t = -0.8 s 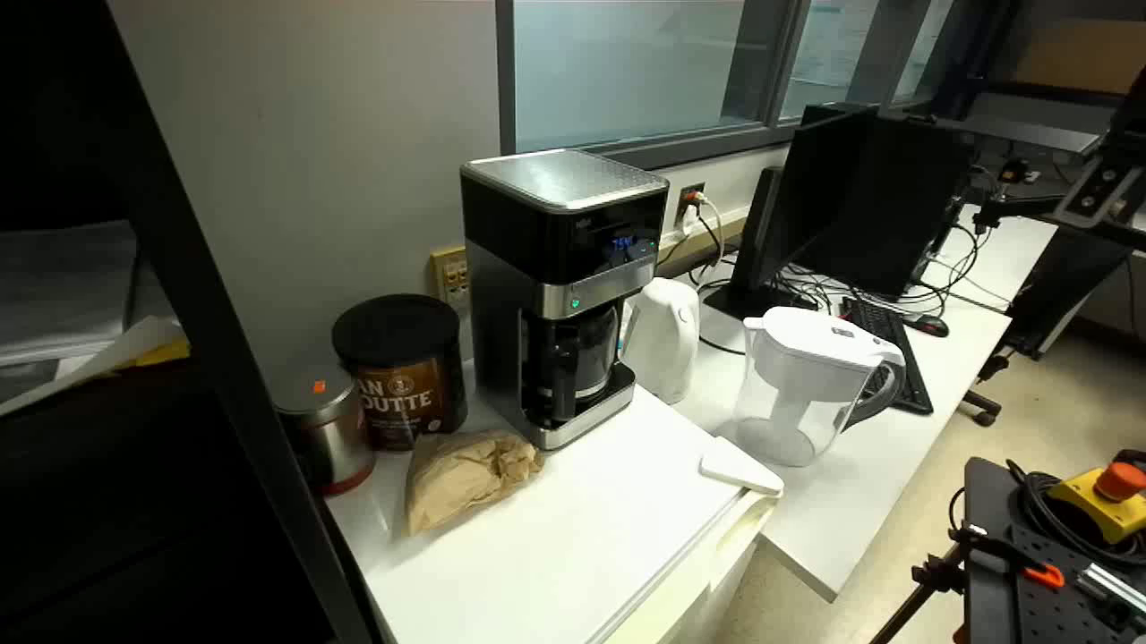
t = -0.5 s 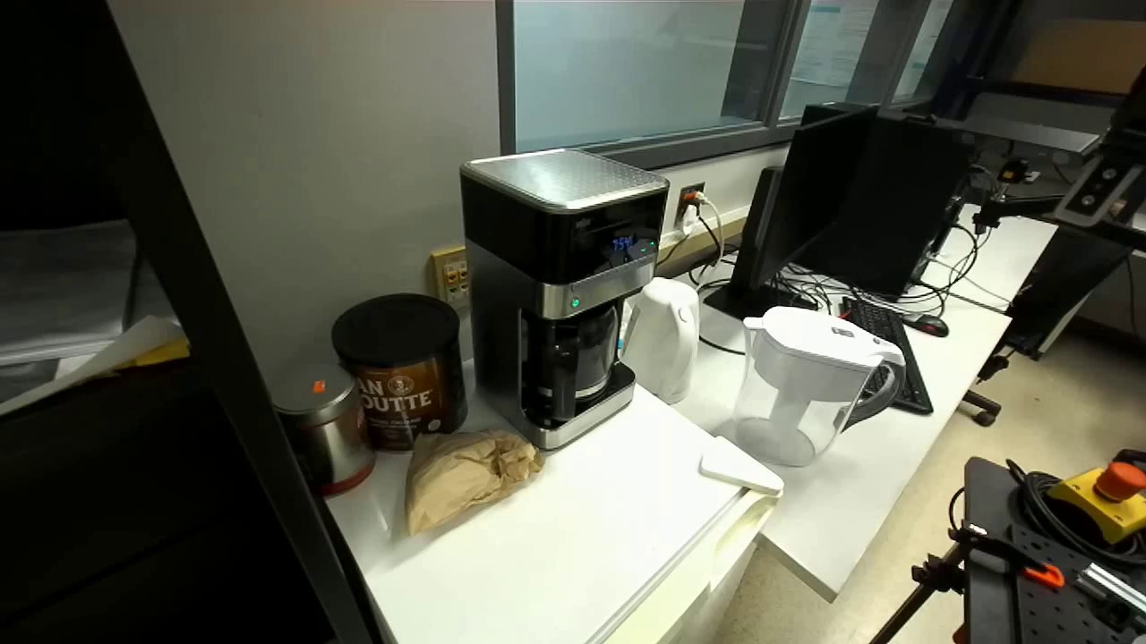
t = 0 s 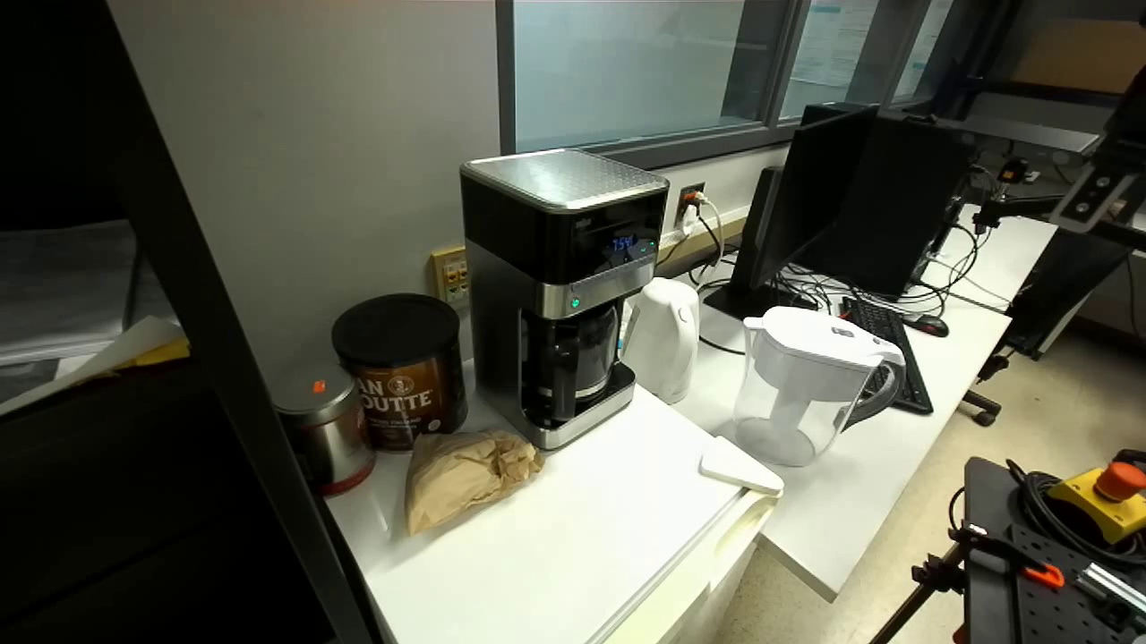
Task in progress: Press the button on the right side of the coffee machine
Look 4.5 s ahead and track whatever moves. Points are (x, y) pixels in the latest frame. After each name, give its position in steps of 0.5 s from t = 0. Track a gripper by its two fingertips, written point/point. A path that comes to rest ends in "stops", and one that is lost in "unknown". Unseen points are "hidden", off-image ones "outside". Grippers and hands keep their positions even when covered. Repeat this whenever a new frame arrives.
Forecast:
gripper: (1073, 213)/(1060, 226) (1008, 212)/(993, 251) (902, 228)/(898, 254) (833, 238)/(832, 238) (775, 246)/(775, 247) (725, 257)/(725, 258) (686, 263)/(686, 263) (661, 272)/(660, 272) stops

